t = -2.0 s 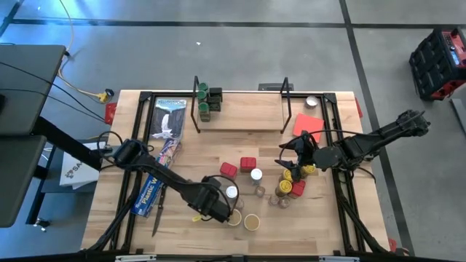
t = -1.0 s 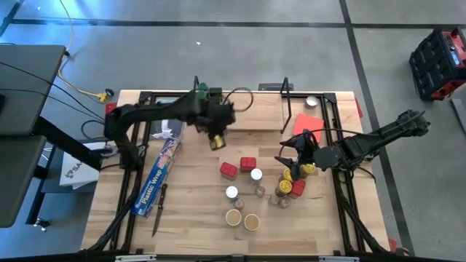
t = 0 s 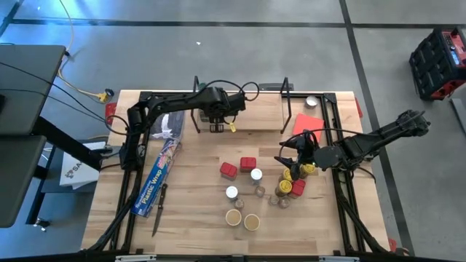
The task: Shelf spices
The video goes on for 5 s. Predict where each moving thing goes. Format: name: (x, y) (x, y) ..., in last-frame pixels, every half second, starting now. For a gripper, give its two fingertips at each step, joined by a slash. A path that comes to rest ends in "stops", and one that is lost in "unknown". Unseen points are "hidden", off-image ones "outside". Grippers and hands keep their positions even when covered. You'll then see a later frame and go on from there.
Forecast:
robot's left gripper: (216, 107)/(216, 114) (215, 104)/(215, 114) (223, 98)/(224, 109) (225, 118)/(226, 122) (221, 115)/(221, 115) (220, 113)/(220, 114) (216, 113)/(216, 113) (215, 110)/(215, 111) (217, 112)/(217, 112) (229, 141)/(229, 141) (216, 167)/(216, 167)
robot's right gripper: (274, 157)/(279, 144) (274, 157)/(279, 145) (274, 157)/(279, 144) (274, 158)/(279, 145) (274, 158)/(279, 145) (274, 158)/(279, 145) (274, 158)/(279, 146) (274, 158)/(279, 146) (274, 159)/(279, 145) (266, 165)/(268, 152) (247, 180)/(246, 165)

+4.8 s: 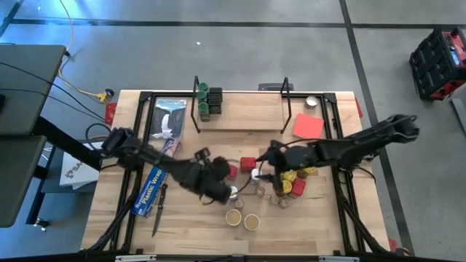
white-lidded spice jar: (256, 177) (256, 177) (256, 177) (256, 177) (256, 177) (256, 177) (256, 177) (256, 177) (256, 176) (256, 176) (257, 167)
robot's left gripper: (222, 166)/(222, 166) (207, 178)/(207, 178) (215, 185)/(215, 186) (235, 178)/(235, 178) (238, 172)/(238, 172) (238, 172)/(238, 172) (236, 170)/(237, 173) (235, 169)/(237, 173) stops
robot's right gripper: (254, 178)/(253, 163) (251, 187)/(250, 171) (255, 185)/(254, 170) (265, 171)/(267, 156) (276, 180)/(277, 164) (266, 187)/(265, 170) (263, 184)/(261, 169) (253, 177)/(257, 165) (249, 181)/(255, 170) (251, 178)/(255, 168) (258, 173)/(261, 165)

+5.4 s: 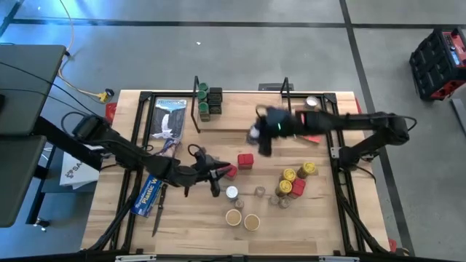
white-lidded spice jar: (253, 135) (231, 114) (232, 109) (233, 104) (233, 104) (233, 104) (229, 103) (227, 102) (227, 100) stops
robot's left gripper: (231, 164)/(232, 168) (220, 160)/(222, 164) (219, 162)/(221, 166) (218, 161)/(220, 165) (217, 163)/(219, 167) stops
robot's right gripper: (248, 136)/(250, 127) (229, 115)/(230, 107) (228, 106)/(229, 97) (234, 104)/(235, 94) (239, 111)/(240, 103) (239, 107)/(240, 105) (232, 99)/(233, 97) (233, 114)/(233, 111) (227, 112)/(227, 110) (225, 109)/(226, 106) (222, 104)/(223, 102)

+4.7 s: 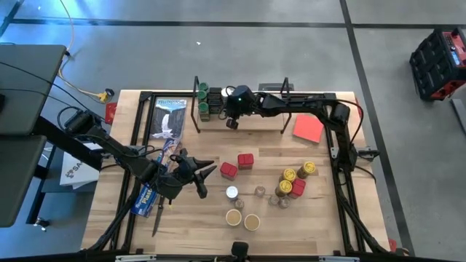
green-lidded spice jar: (204, 91) (204, 91) (204, 91) (204, 91) (204, 91) (204, 91) (204, 91) (197, 91) (181, 99) (172, 108) (173, 108)
robot's left gripper: (214, 162)/(217, 166) (214, 162)/(217, 166) (215, 162)/(217, 166) (215, 160)/(217, 164) (216, 160)/(218, 164) (216, 160)/(218, 164) (216, 161)/(218, 165) (216, 161)/(218, 165) (216, 161)/(218, 165) (216, 161)/(218, 165) (219, 150)/(222, 154)
robot's right gripper: (223, 110)/(224, 107) (219, 106)/(219, 103) (233, 88)/(233, 85) (238, 91)/(238, 87) (228, 96)/(229, 83) (224, 96)/(226, 83) (224, 97)/(226, 86) (227, 92)/(229, 85) (229, 92)/(230, 87) (229, 92)/(231, 88) (242, 94)/(243, 89)

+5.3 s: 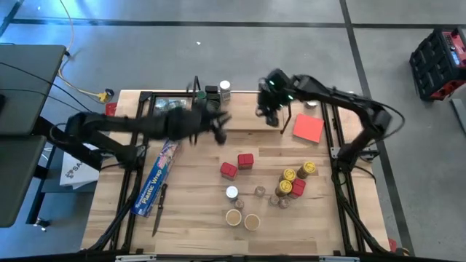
robot's left gripper: (229, 112)/(232, 115) (226, 79)/(232, 87) (221, 81)/(226, 91) (219, 82)/(224, 91) (222, 84)/(224, 92) (225, 84)/(226, 92) (224, 82)/(225, 90) (225, 81)/(227, 91) (222, 73)/(225, 85) (185, 73)/(192, 84) (160, 87)/(169, 95)
robot's right gripper: (259, 116)/(259, 111) (269, 138)/(270, 132) (272, 144)/(272, 139) stops

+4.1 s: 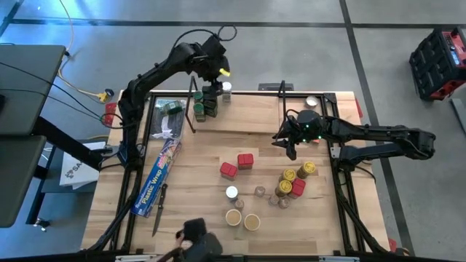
green-lidded spice jar: (173, 108) (173, 108) (173, 108) (173, 108) (173, 108) (173, 108) (175, 110) (185, 123) (195, 136) (198, 153) (178, 188)
robot's left gripper: (218, 75)/(221, 87) (180, 72)/(188, 82) (157, 94)/(165, 102) (160, 106)/(165, 114) (163, 105)/(169, 113) (165, 106)/(171, 114) (163, 104)/(168, 111) (157, 86)/(164, 92) (187, 104)/(195, 106) (189, 166)/(198, 167) (166, 197)/(176, 198)

